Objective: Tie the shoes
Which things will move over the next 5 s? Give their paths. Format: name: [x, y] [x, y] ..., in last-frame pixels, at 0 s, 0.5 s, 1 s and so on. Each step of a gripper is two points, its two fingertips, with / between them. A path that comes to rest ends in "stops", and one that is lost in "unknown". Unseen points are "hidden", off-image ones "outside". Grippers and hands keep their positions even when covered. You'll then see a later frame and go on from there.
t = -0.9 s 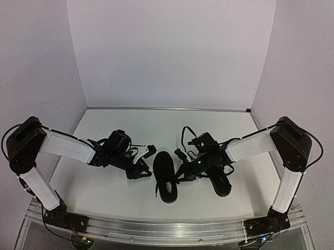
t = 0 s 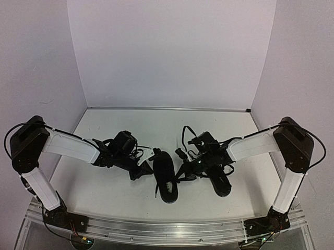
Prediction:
left gripper: [152, 173]/[151, 171] [148, 176]/[147, 174] [151, 174]/[148, 167] [154, 172]/[152, 166] [158, 171]/[156, 165] [159, 171]/[157, 165] [159, 171]/[157, 166] [158, 173]/[157, 170] [156, 173]/[155, 170] [153, 170]/[152, 169] [151, 169]/[151, 167]
right gripper: [175, 180]/[174, 179] [176, 179]/[176, 177] [176, 178]/[176, 176] [178, 179]/[176, 177] [180, 181]/[176, 177] [179, 180]/[176, 174] [177, 178]/[175, 174] [175, 177]/[175, 175] [177, 178]/[177, 176] [181, 180]/[180, 178] [183, 181]/[182, 180]

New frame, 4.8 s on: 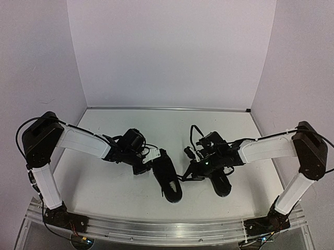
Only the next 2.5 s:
left gripper: [151, 169]/[151, 168] [151, 168]/[151, 167] [152, 164]/[152, 163] [151, 152]/[150, 150] [144, 143]/[143, 141] [133, 164]/[133, 161]
right gripper: [182, 181]/[182, 179] [183, 182]/[183, 180] [179, 185]/[178, 182] [176, 171]/[175, 168] [184, 158]/[184, 156] [193, 169]/[193, 167]

